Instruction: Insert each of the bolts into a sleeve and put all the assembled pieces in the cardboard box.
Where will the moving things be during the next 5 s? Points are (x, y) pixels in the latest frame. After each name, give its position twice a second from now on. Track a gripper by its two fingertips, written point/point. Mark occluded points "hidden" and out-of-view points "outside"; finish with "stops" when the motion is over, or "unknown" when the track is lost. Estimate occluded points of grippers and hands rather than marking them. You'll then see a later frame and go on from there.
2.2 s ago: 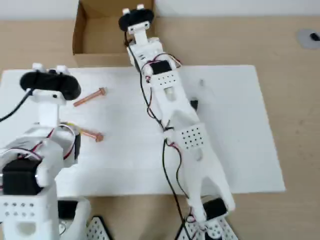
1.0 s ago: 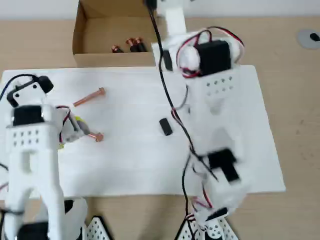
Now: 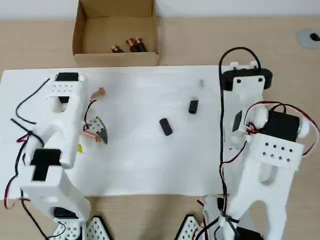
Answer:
copper bolt: (90, 97) (90, 97) (90, 97) (90, 97) (90, 97) (90, 97) hidden hidden hidden (56, 93) (47, 119)
black sleeve: (166, 127) (166, 127) (166, 127) (166, 127) (166, 127) (166, 127) (164, 124) (162, 121) stops
left gripper: (106, 143)/(82, 152) (101, 130)/(80, 131) (95, 117)/(78, 110) (92, 106)/(77, 93) (97, 104)/(84, 91) (102, 102)/(91, 90) (97, 94)/(90, 85) (87, 79)/(80, 72) (77, 72)/(68, 69) (58, 78)/(49, 80) (49, 102)/(39, 105)
right gripper: (234, 128)/(250, 131) (233, 127)/(249, 130) (233, 125)/(249, 128) (232, 123)/(248, 126) (232, 123)/(248, 125) (232, 122)/(248, 125) (232, 122)/(248, 125) (229, 120)/(245, 122) (208, 114)/(224, 113) (172, 110)/(187, 104) (157, 122)/(172, 115)

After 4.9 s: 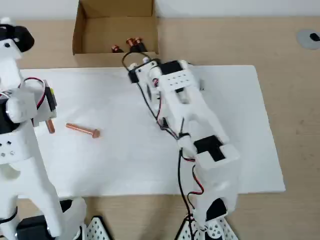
copper bolt: (47, 119) (47, 119) (47, 119) (47, 117) (46, 109) (46, 114) (53, 111) (62, 104) (70, 94) (78, 94) (86, 108)
black sleeve: (162, 121) (161, 122) (162, 121) (166, 114) (172, 101) (174, 76) (155, 93) (130, 120) (112, 137) (105, 139) (106, 139)
left gripper: (49, 102)/(39, 104) (49, 103)/(39, 106) (49, 103)/(39, 106) (49, 103)/(39, 105) (51, 102)/(39, 103) (51, 108)/(39, 109) (56, 102)/(44, 105) (63, 94)/(51, 98) (68, 84)/(56, 88) (77, 85)/(63, 87) (87, 100)/(73, 101)
right gripper: (158, 120)/(173, 113) (155, 124)/(169, 119) (157, 123)/(168, 118) (161, 116)/(172, 111) (166, 103)/(177, 99) (167, 82)/(181, 76) (148, 98)/(161, 90) (124, 125)/(136, 114) (105, 143)/(116, 129) (98, 144)/(110, 130) (99, 144)/(110, 131)

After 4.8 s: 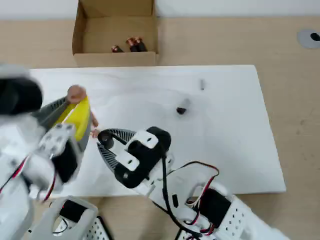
copper bolt: (85, 106) (88, 113) (91, 120) (94, 126) (95, 124) (97, 122) (96, 118) (97, 118) (100, 121) (102, 137) (121, 123)
black sleeve: (106, 139) (106, 139) (106, 140) (106, 140) (107, 141) (107, 141) (107, 141) (107, 141) (108, 141) hidden (131, 125)
left gripper: (86, 97)/(71, 98) (89, 105)/(75, 105) (92, 112)/(79, 112) (95, 118)/(82, 117) (97, 116)/(84, 115) (99, 113)/(86, 113) (99, 108)/(86, 108) (100, 108)/(87, 108) (103, 112)/(90, 111) (110, 129)/(92, 125) (112, 135)/(95, 129)
right gripper: (98, 144)/(110, 130) (99, 145)/(110, 131) (99, 145)/(110, 131) (100, 146)/(110, 131) (100, 147)/(111, 132) (101, 148)/(111, 132) (101, 148)/(111, 132) (101, 148)/(111, 132) (102, 148)/(112, 132) (102, 148)/(112, 132) (115, 128)/(128, 116)

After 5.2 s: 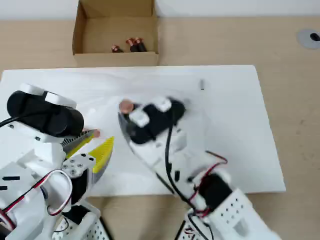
copper bolt: (130, 117) hidden hidden hidden hidden hidden hidden (150, 47) stops
black sleeve: (131, 125) hidden hidden hidden hidden hidden hidden (150, 50) stops
left gripper: (113, 137)/(96, 130) (91, 133)/(79, 130) (69, 129)/(62, 129) (66, 128)/(59, 128) (67, 128)/(59, 128) (81, 132)/(58, 135) (90, 136)/(61, 139) (84, 139)/(64, 134) (75, 145)/(56, 125) (70, 146)/(49, 125) (63, 147)/(42, 126)
right gripper: (121, 119)/(134, 109) (128, 80)/(140, 72) (135, 41)/(146, 36) (138, 44)/(151, 39) (141, 49)/(156, 44) (150, 50)/(166, 45) (173, 55)/(190, 52) (190, 77)/(207, 75) (167, 113)/(183, 109) (164, 112)/(180, 111) (166, 107)/(183, 107)

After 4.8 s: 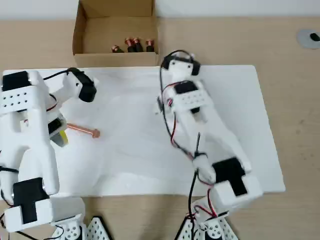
black sleeve: hidden hidden hidden (189, 97) (189, 98) (192, 82) (195, 44) hidden hidden hidden hidden
left gripper: (65, 146)/(44, 126) (61, 148)/(39, 127) (60, 148)/(39, 127) (57, 148)/(35, 128) (53, 149)/(32, 129) (53, 149)/(32, 130) (65, 159)/(46, 136) (84, 151)/(62, 131) (94, 134)/(69, 136) (96, 128)/(72, 148) (98, 133)/(74, 151)
right gripper: (163, 110)/(179, 110) (171, 104)/(188, 104) (177, 100)/(194, 100) (182, 97)/(198, 97) (183, 98)/(195, 97) (186, 82)/(198, 82) (188, 49)/(202, 48) (188, 71)/(203, 68) (188, 100)/(202, 97) (188, 104)/(202, 101) (188, 104)/(202, 101)

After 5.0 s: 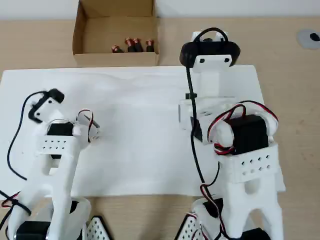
copper bolt: hidden hidden hidden (78, 131) (78, 131) (78, 131) (78, 131) (78, 131) (78, 131) (80, 126) (77, 119)
left gripper: (98, 133)/(74, 151) (97, 134)/(71, 149) (101, 133)/(65, 133) (74, 158)/(62, 129) (75, 151)/(66, 127) (76, 143)/(69, 126) (74, 139)/(70, 124) (77, 140)/(70, 124) (87, 137)/(83, 126) (88, 132)/(85, 123) (84, 124)/(82, 116)
right gripper: (188, 104)/(202, 101) (188, 106)/(202, 103) (188, 107)/(202, 104) (189, 109)/(202, 106) (192, 108)/(206, 105) (196, 106)/(210, 104) (198, 104)/(212, 103) (197, 108)/(211, 106) (212, 109)/(226, 110) (217, 108)/(231, 111) (216, 105)/(230, 108)

